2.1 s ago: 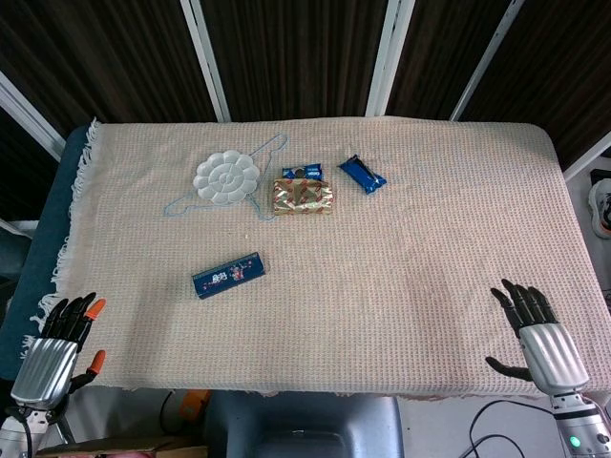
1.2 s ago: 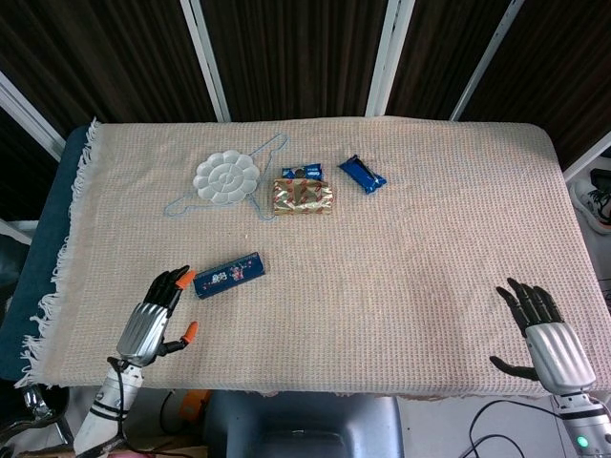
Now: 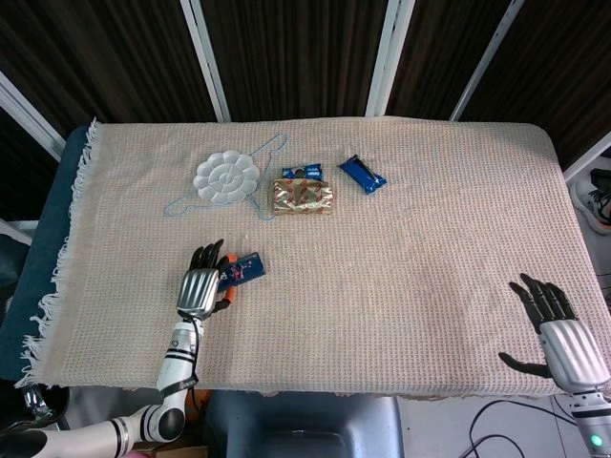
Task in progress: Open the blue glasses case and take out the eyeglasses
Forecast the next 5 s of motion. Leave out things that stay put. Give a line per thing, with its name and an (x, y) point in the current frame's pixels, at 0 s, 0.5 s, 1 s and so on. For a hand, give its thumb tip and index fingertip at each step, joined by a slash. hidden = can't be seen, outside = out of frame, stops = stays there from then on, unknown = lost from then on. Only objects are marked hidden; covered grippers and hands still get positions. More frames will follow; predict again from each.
blue glasses case: (228, 275) (228, 275) (228, 275) (227, 272) (225, 265) (224, 263) (224, 263) (223, 265) (217, 280) (219, 300) (227, 315)
thin-framed eyeglasses: hidden hidden hidden hidden (228, 276) (228, 276) (228, 276) (228, 277) (230, 285) (232, 296) (238, 305)
left robot hand: (233, 287)/(236, 257) (230, 286)/(235, 264) (229, 284)/(234, 266) (216, 272)/(217, 250) (193, 254)/(186, 216) (186, 268)/(192, 246) (183, 291)/(193, 275) (190, 299)/(201, 284) (200, 316)/(213, 305) (218, 334)/(233, 323) (243, 345)/(259, 333)

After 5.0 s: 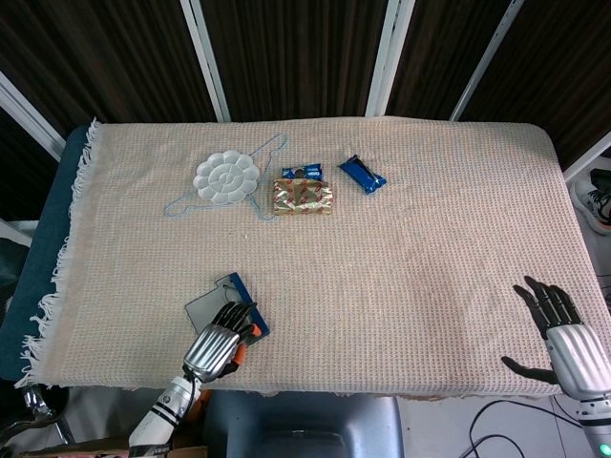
blue glasses case: (227, 315) (228, 319) (228, 319) (228, 319) (229, 326) (230, 339) stops
thin-framed eyeglasses: (238, 305) (238, 306) (238, 306) (237, 307) (235, 312) (230, 322) stops
left robot hand: (243, 345)/(259, 333) (242, 316)/(258, 300) (240, 285)/(253, 273) (237, 275)/(248, 271) (220, 284)/(230, 285) (204, 300)/(214, 298) (208, 313)/(221, 292) (225, 322)/(239, 297) (228, 322)/(240, 304) stops

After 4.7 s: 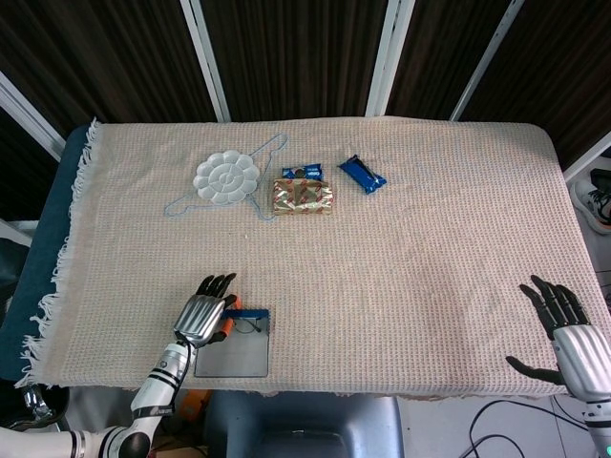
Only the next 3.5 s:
blue glasses case: (232, 343) (229, 342) (228, 318) (220, 299) (213, 286) (206, 274) (201, 263) (200, 260)
thin-framed eyeglasses: (231, 325) (230, 324) (228, 303) (221, 292) (215, 298) (216, 316) stops
left robot hand: (230, 320)/(240, 306) (231, 318)/(240, 307) (228, 295)/(236, 284) (218, 278)/(223, 266) (209, 265)/(213, 253) (199, 254)/(202, 238) (188, 264)/(188, 230) (151, 323)/(154, 277)

